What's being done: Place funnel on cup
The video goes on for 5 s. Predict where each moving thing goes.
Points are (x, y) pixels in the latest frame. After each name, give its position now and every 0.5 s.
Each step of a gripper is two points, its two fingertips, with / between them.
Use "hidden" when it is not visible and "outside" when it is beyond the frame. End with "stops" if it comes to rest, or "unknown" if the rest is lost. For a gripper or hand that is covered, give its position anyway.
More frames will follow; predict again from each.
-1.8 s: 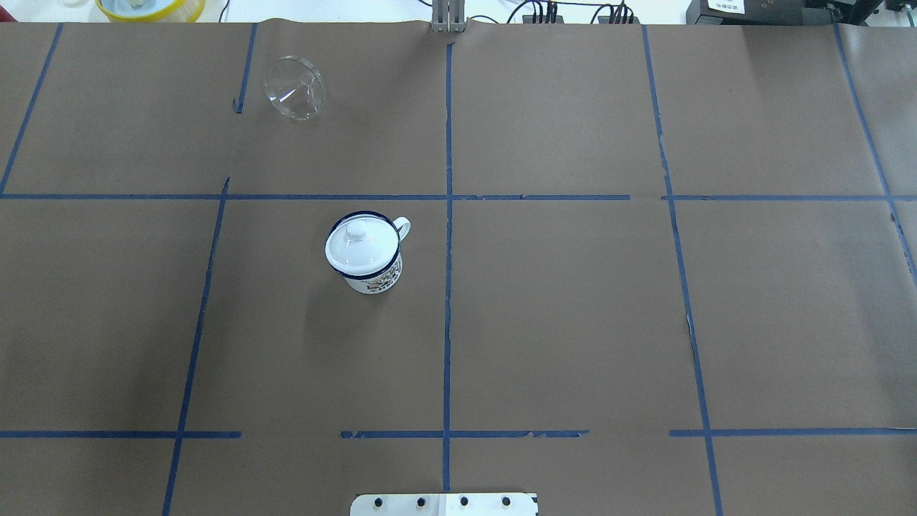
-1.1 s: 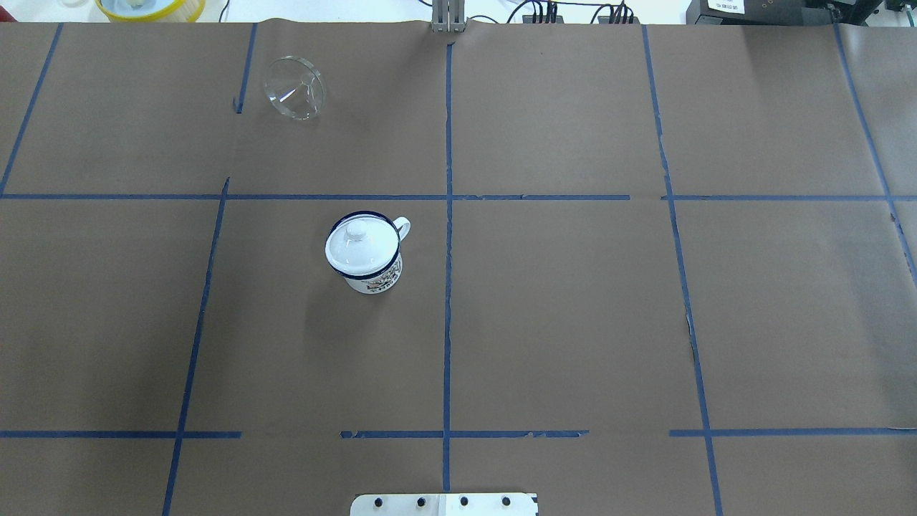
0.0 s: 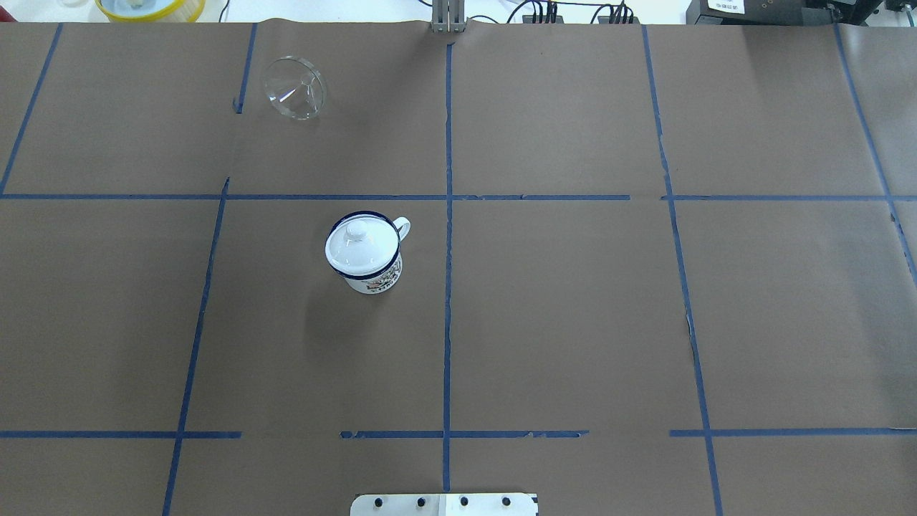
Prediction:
white cup lid: (361, 245) (361, 245) (361, 245) (361, 245) (361, 245) (361, 245) (361, 245) (361, 246) (354, 247) (323, 247) (292, 247)
robot's left gripper: outside (58, 38)/(119, 46) (243, 138)/(305, 126) (314, 201)/(373, 189) (326, 218)/(382, 208) (328, 221)/(380, 212) (332, 230)/(384, 221) (339, 233)/(380, 226) (347, 233)/(369, 229) (290, 192)/(315, 186) (261, 218)/(284, 211)

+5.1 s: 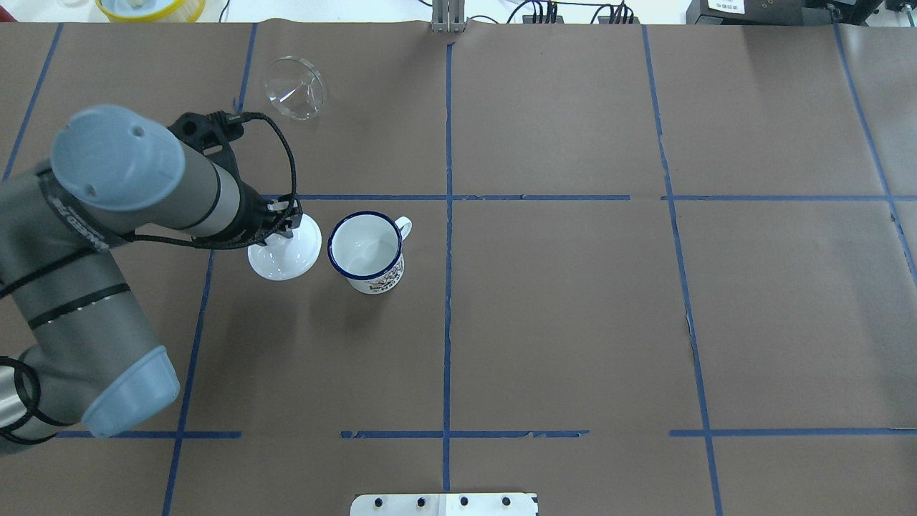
white cup lid: (284, 247) (294, 285) (298, 294) stops
robot's left gripper: (266, 236)/(288, 229) (280, 282)/(300, 275) (283, 288)/(304, 281) (259, 261)/(316, 252) (225, 163)/(284, 151) (243, 86)/(281, 47) (266, 78)/(278, 28) (286, 89)/(295, 42) (288, 84)/(295, 48) (293, 72)/(296, 57) (295, 54)/(296, 50)

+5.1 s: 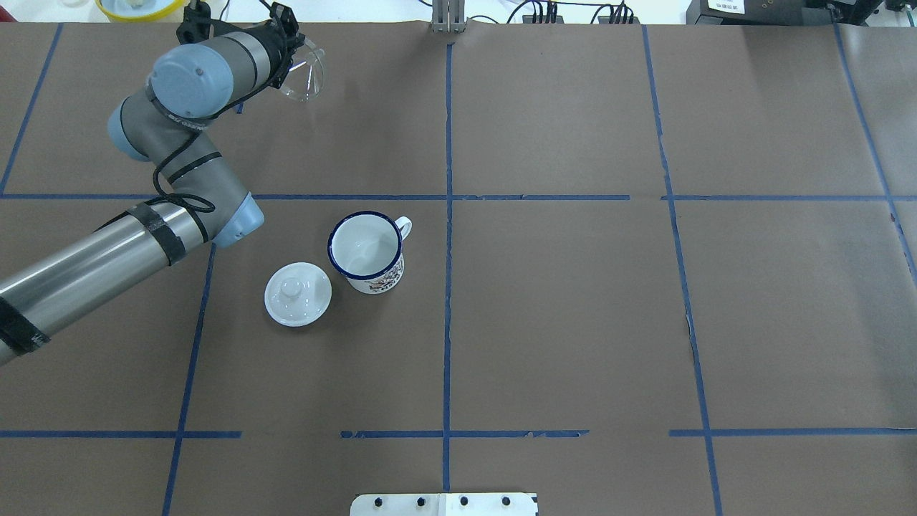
clear glass funnel: (298, 69) (313, 68) (325, 113) (335, 188) hidden hidden hidden (372, 240) stops
robot's left gripper: (299, 38)/(299, 35) (334, 13)/(335, 10) (332, 73)/(334, 71) (359, 165)/(362, 163) (384, 188)/(387, 187) (395, 211)/(397, 210) (398, 228)/(401, 227) (396, 230)/(398, 229) (394, 229)/(397, 228) (372, 227)/(418, 215) (276, 180)/(342, 171)

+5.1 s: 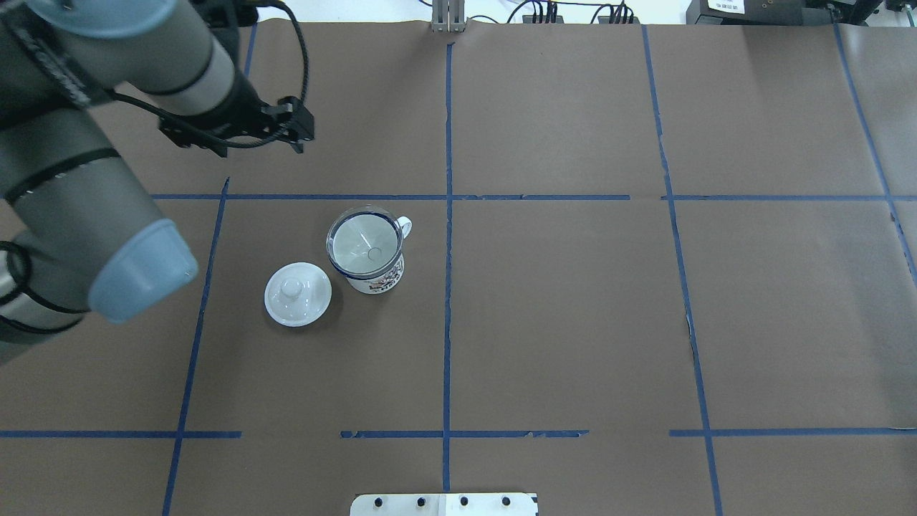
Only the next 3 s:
robot's left gripper: (228, 151)/(297, 148) outside/(33, 91) outside outside outside outside outside

